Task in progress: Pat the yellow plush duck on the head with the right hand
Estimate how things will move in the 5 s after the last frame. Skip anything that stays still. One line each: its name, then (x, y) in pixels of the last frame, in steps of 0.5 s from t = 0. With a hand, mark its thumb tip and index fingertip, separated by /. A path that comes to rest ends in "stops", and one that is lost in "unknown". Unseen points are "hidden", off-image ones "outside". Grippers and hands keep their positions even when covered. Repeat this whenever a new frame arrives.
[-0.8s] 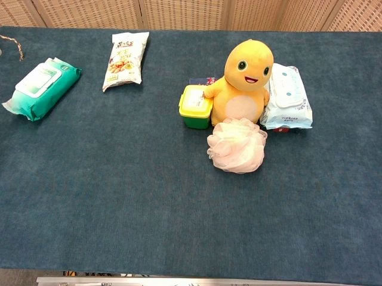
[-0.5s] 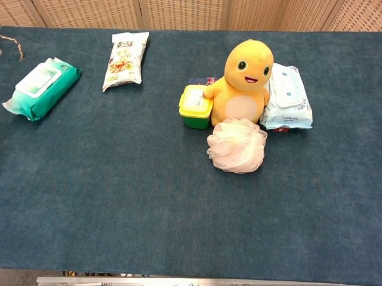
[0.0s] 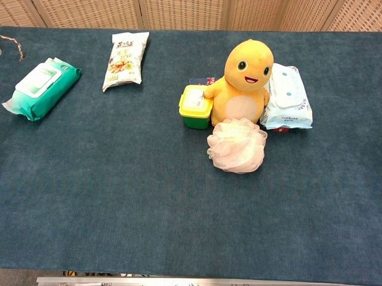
five-fingered robot hand: outside (339, 86)/(329, 41) (294, 89)/(285, 53) (277, 67)/(261, 62) (261, 66)/(246, 59) (250, 71)/(238, 53) (240, 62)/(225, 59) (230, 65)/(216, 64) (233, 65)/(219, 65) (238, 65)/(224, 66) (234, 70)/(219, 70)

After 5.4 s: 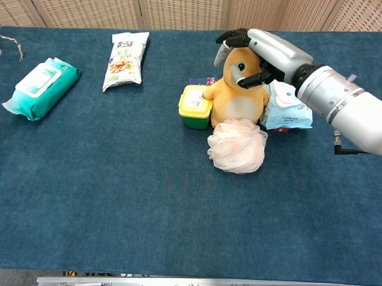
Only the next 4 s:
five-fingered robot hand: (232, 66)/(216, 66) (236, 67)/(221, 68) (235, 62)/(218, 61) (240, 63)/(224, 64) (236, 64)/(219, 64) (237, 75)/(224, 54) outside outside outside

